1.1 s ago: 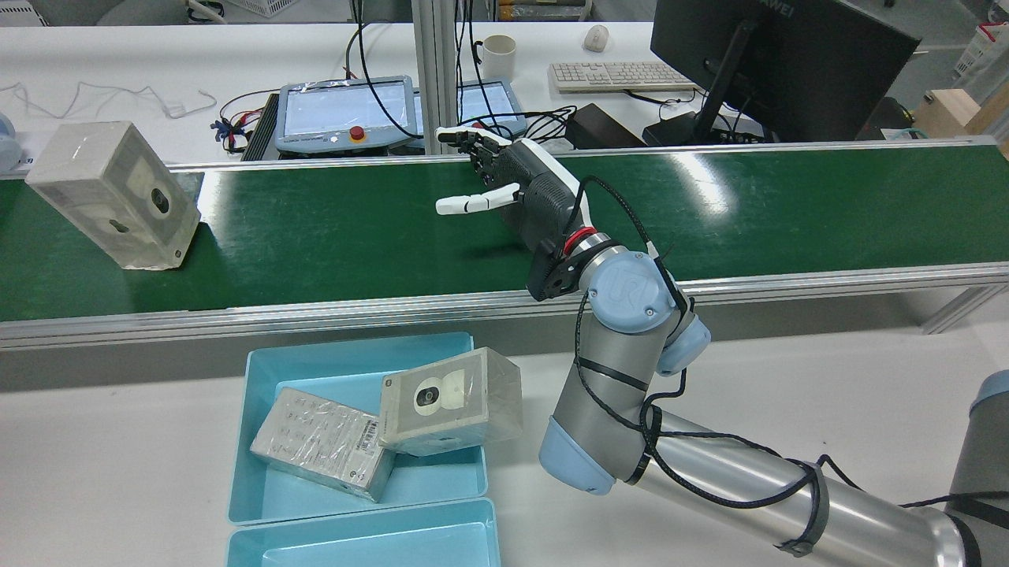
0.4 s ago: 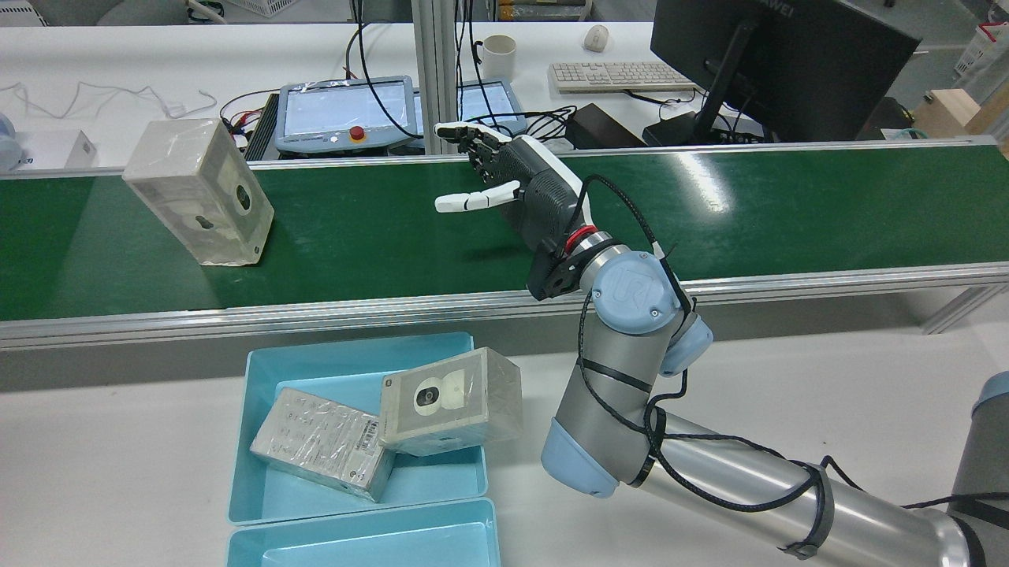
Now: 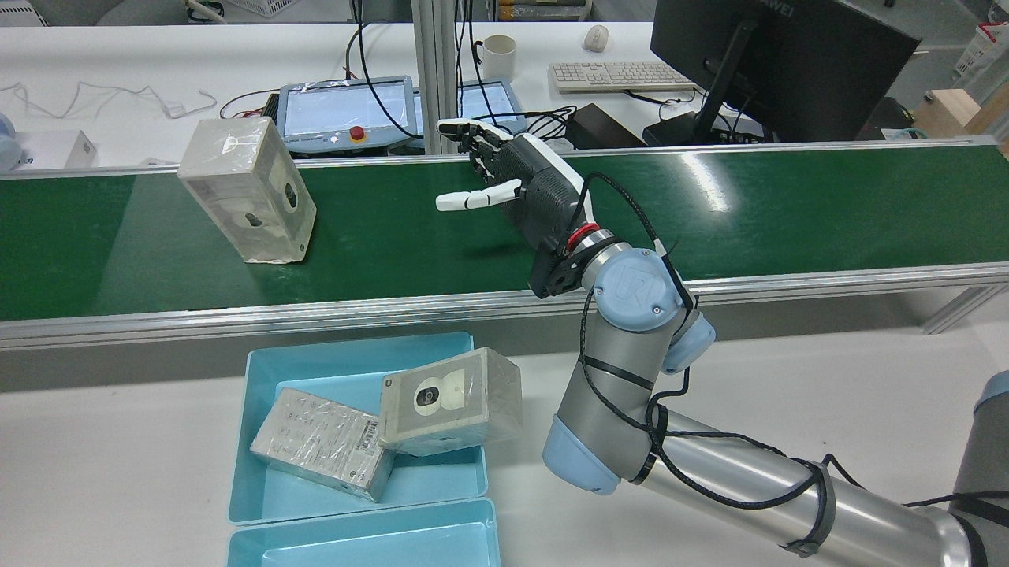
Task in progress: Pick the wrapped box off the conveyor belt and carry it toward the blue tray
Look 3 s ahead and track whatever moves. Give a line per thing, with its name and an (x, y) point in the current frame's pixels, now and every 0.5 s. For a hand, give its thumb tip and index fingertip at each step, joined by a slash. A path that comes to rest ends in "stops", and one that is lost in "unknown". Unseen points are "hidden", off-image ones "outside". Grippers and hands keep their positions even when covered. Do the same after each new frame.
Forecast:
plastic-wrapped white box: (249, 191) (320, 187) (372, 186) (430, 183) (440, 184) (422, 216) (394, 255)
five-fingered robot hand: (440, 202)/(441, 128) (438, 210)/(440, 126) (433, 214)/(437, 126) (431, 209)/(441, 132) (441, 219)/(444, 133) (435, 264)/(428, 159) (415, 307)/(404, 195)

